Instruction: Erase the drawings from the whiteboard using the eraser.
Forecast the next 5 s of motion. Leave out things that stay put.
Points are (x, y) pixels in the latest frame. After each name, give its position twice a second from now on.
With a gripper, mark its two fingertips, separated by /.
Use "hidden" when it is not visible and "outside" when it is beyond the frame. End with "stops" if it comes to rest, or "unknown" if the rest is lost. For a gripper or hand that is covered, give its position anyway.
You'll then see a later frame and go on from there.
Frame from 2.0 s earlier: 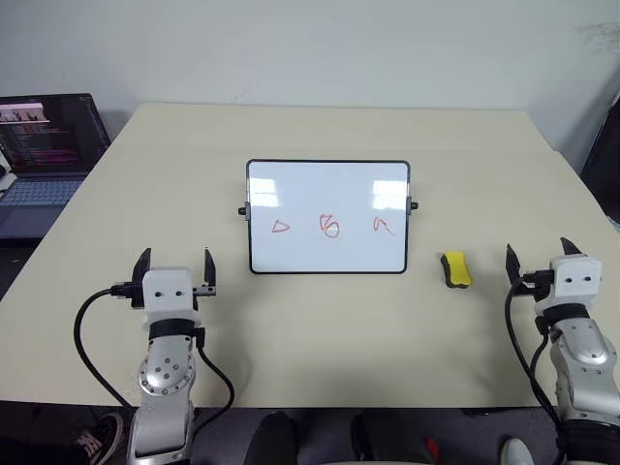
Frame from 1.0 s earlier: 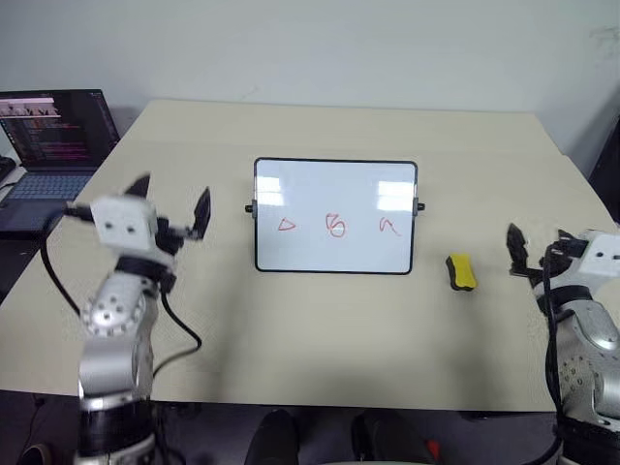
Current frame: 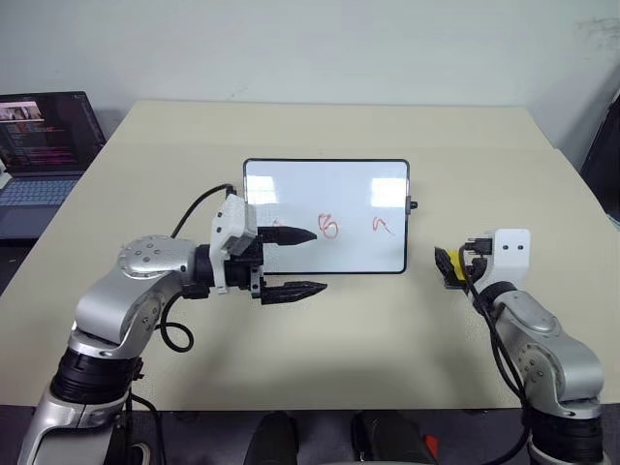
yellow and black eraser: (455, 269) (455, 269) (455, 269) (456, 268) (401, 259) (304, 226) hidden hidden hidden hidden hidden
left gripper: (317, 236)/(327, 286) (313, 248)/(324, 294) (317, 252)/(325, 302) (316, 257)/(325, 306) (276, 253)/(296, 292) (236, 249)/(264, 284) (229, 246)/(257, 281) (234, 243)/(261, 279) (240, 243)/(266, 279) (244, 244)/(269, 280) (246, 244)/(271, 281)
right gripper: (435, 247)/(481, 247) (434, 255)/(478, 253) (435, 256)/(476, 254) (442, 257)/(465, 255) (384, 256)/(402, 243) (291, 229)/(305, 210) (269, 227)/(280, 208) (274, 238)/(282, 218) (281, 225)/(287, 205) (285, 231)/(290, 212) (285, 243)/(290, 223)

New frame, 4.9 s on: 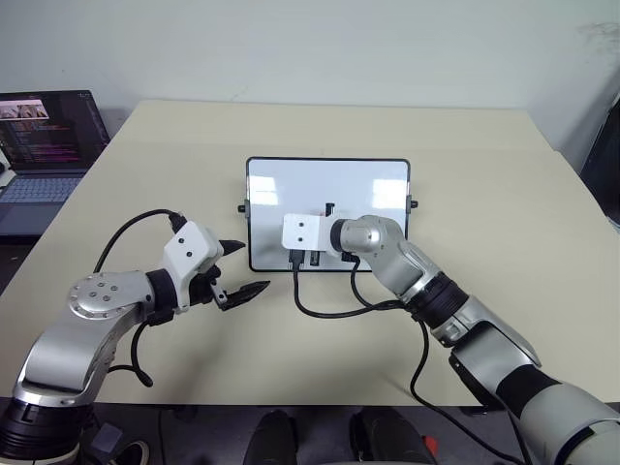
yellow and black eraser: hidden hidden (315, 223) (330, 235) (327, 233) (325, 231) (328, 218) (324, 221) (330, 227) (335, 220) (338, 215)
left gripper: (246, 244)/(271, 281) (247, 244)/(272, 282) (250, 231)/(276, 266) (257, 224)/(283, 260) (261, 228)/(285, 264) (264, 232)/(288, 268) (267, 232)/(289, 270) stops
right gripper: (288, 242)/(293, 222) (274, 247)/(279, 227) (285, 233)/(301, 215) (310, 238)/(330, 220) (311, 236)/(329, 219) (312, 235)/(328, 218) (317, 222)/(332, 206) (313, 226)/(328, 209) (319, 232)/(333, 214) (325, 226)/(338, 208) (328, 220)/(341, 203)

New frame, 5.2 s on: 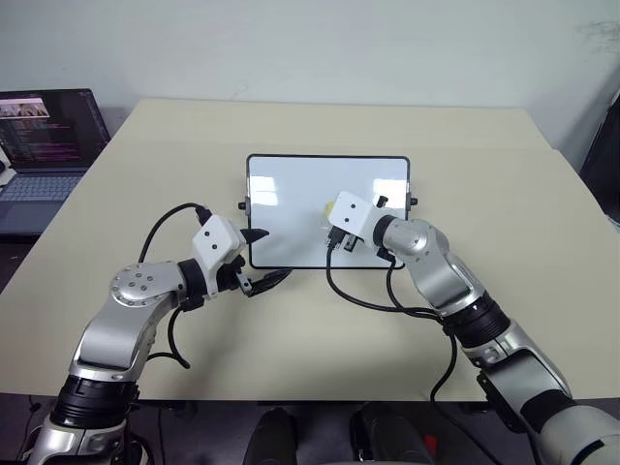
yellow and black eraser: (339, 215) (340, 225) (339, 235) (323, 227) (338, 239) (366, 244) (392, 250) (395, 209) (382, 232) (384, 221) (381, 212)
left gripper: (270, 232)/(294, 269) (274, 235)/(297, 271) (274, 234)/(297, 271) (275, 235)/(297, 271) (276, 235)/(299, 272) (287, 231)/(309, 269) (300, 229)/(320, 269) (304, 231)/(324, 271) stops
right gripper: (329, 221)/(342, 203) (330, 231)/(343, 213) (330, 241)/(341, 223) (313, 235)/(324, 216) (327, 245)/(339, 227) (350, 247)/(367, 232) (375, 251)/(393, 238) (381, 209)/(399, 197) (368, 234)/(386, 220) (372, 224)/(389, 209) (369, 215)/(385, 199)

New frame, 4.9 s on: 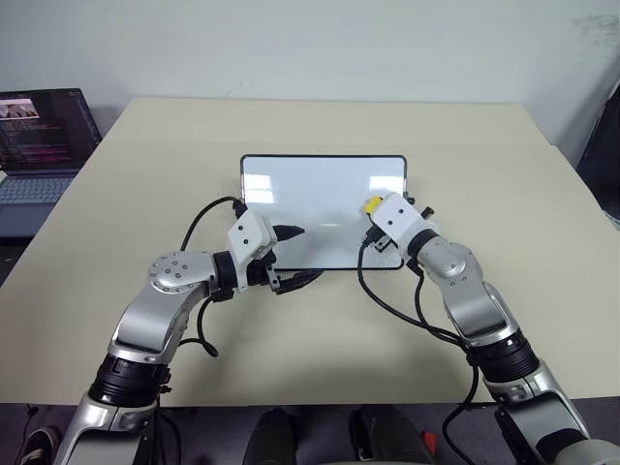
yellow and black eraser: (380, 212) (384, 211) (377, 223) (394, 218) (397, 231) (408, 246) (446, 266) (459, 262) (474, 259) (472, 265) (456, 259)
left gripper: (305, 231)/(325, 271) (305, 232)/(325, 271) (306, 232)/(326, 271) (307, 231)/(327, 270) (308, 231)/(327, 270) (322, 236)/(338, 277) (357, 248)/(364, 295) (383, 255)/(382, 306) (377, 257)/(381, 306) (391, 263)/(399, 314) (370, 261)/(379, 310)
right gripper: (368, 215)/(385, 200) (373, 215)/(388, 199) (367, 228)/(382, 211) (385, 224)/(398, 206) (387, 237)/(401, 219) (397, 248)/(413, 234) (433, 259)/(455, 254) (446, 253)/(469, 251) (462, 249)/(485, 248) (458, 253)/(482, 252) (443, 247)/(467, 247)

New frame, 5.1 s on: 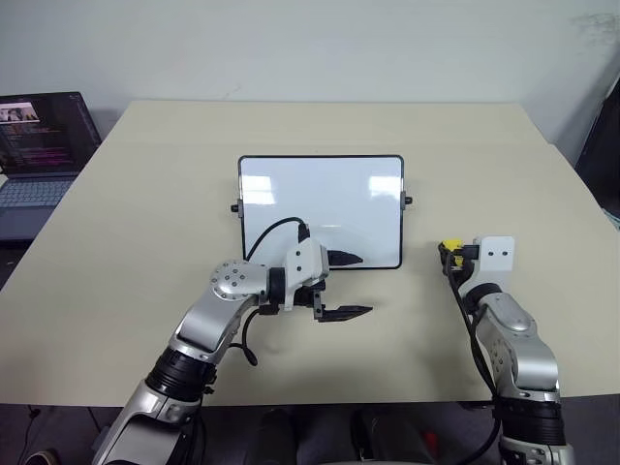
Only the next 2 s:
yellow and black eraser: (452, 258) (449, 256) (455, 265) (458, 273) (459, 274)
left gripper: (363, 261)/(373, 308) (365, 255)/(372, 303) (368, 254)/(375, 303) (356, 246)/(368, 292) (279, 212)/(314, 242)
right gripper: (440, 245)/(463, 245) (436, 243)/(459, 243) (440, 252)/(472, 251) (436, 259)/(478, 257) (417, 259)/(461, 255)

